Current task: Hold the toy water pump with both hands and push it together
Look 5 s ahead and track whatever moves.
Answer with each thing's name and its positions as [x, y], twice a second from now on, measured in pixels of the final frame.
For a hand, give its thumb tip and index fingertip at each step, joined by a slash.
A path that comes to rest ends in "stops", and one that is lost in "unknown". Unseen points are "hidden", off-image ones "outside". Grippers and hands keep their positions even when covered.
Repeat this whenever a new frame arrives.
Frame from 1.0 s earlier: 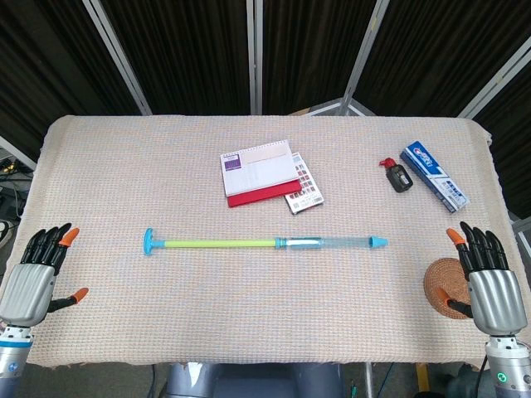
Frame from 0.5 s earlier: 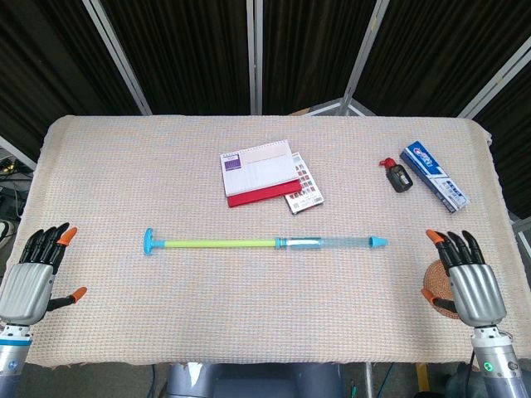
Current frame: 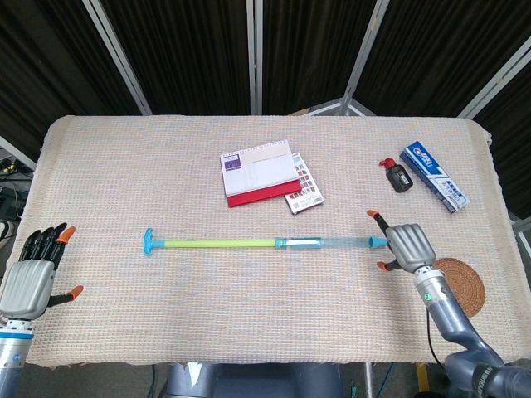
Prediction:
green and blue toy water pump: [265, 243] [265, 243] [265, 243] [263, 243] [261, 244] [258, 244] [258, 244] stops
left robot hand: [82, 287]/[74, 227] [85, 285]/[78, 226] [85, 284]/[78, 225] [95, 278]/[90, 219] [135, 254]/[140, 231] [150, 248]/[155, 231] [155, 246]/[159, 233] [159, 244]/[160, 234] [168, 241]/[170, 230] [184, 240]/[186, 230] [198, 242]/[200, 231]
right robot hand: [378, 264]/[368, 211] [361, 253]/[355, 226] [359, 250]/[354, 233] [357, 252]/[353, 239] [354, 252]/[352, 240] [352, 252]/[350, 240] [351, 251]/[349, 238] [348, 250]/[346, 237] [338, 249]/[336, 236] [323, 249]/[321, 235] [310, 250]/[306, 237]

